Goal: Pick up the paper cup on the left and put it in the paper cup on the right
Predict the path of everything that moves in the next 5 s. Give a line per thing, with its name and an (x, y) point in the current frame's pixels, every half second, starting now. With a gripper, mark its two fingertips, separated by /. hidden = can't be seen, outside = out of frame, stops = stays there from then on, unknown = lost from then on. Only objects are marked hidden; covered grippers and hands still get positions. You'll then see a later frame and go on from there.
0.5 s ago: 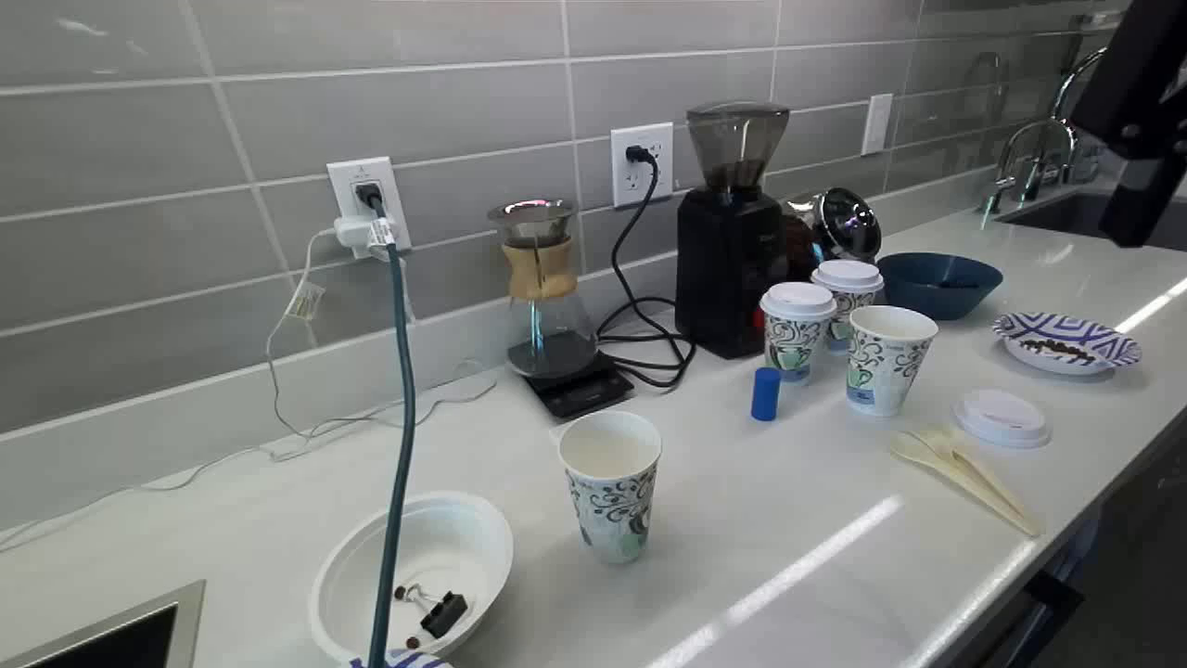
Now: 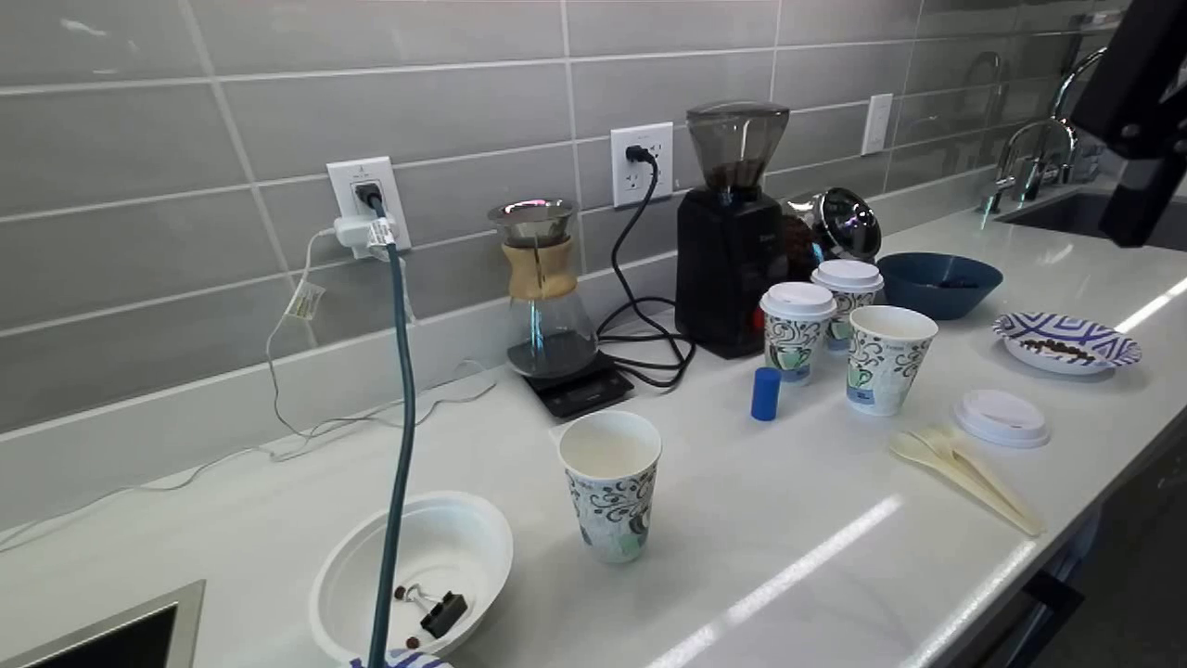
patterned paper cup: (610, 486) (610, 486) (610, 486) (610, 486) (610, 486) (610, 484) (609, 477) (642, 389) (741, 283) (856, 226) (903, 239)
gripper: outside/(1134, 235) outside/(1028, 266) (982, 340)/(845, 335) (843, 398)/(735, 393) (749, 431)/(654, 427) (689, 443)/(621, 441) (661, 446)/(641, 445) (667, 378)/(665, 378) (792, 244)/(790, 244) (910, 202)/(907, 202) (956, 218)/(953, 218)

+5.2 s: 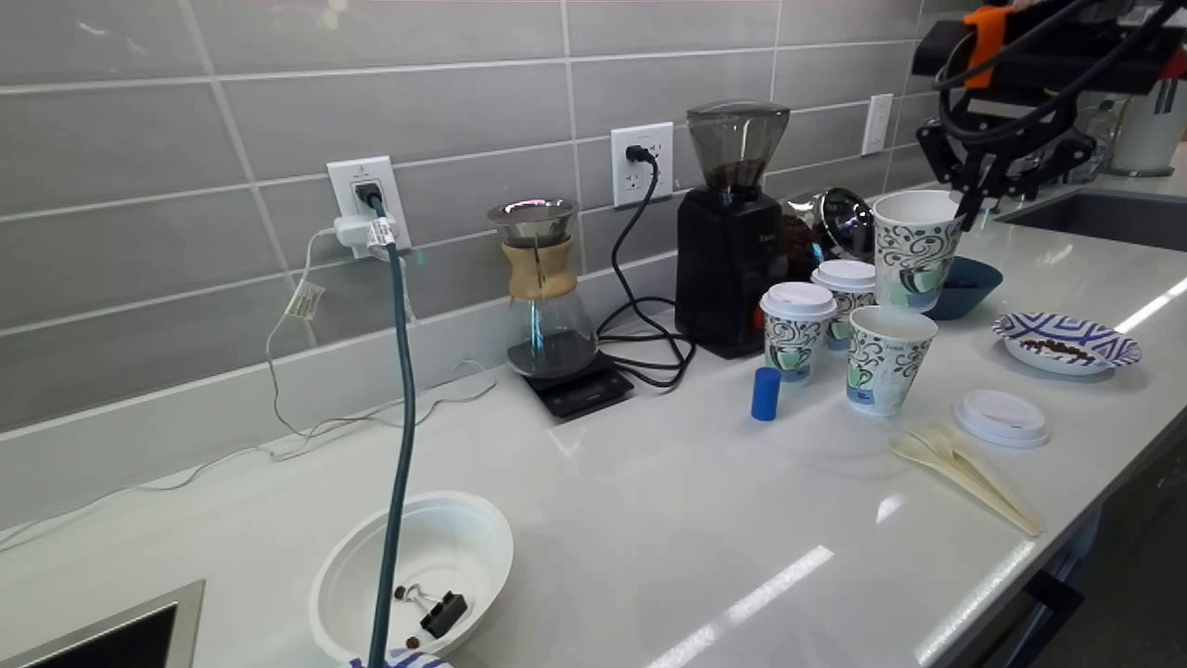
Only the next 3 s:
patterned paper cup: (914, 249) (911, 261) (906, 277) (894, 313) (888, 349) stops
gripper: (964, 226)/(961, 225) (967, 240)/(964, 240) (952, 254)/(949, 254) (943, 278)/(937, 276) (954, 265)/(899, 247) (1055, 240)/(940, 225) outside/(1097, 146)

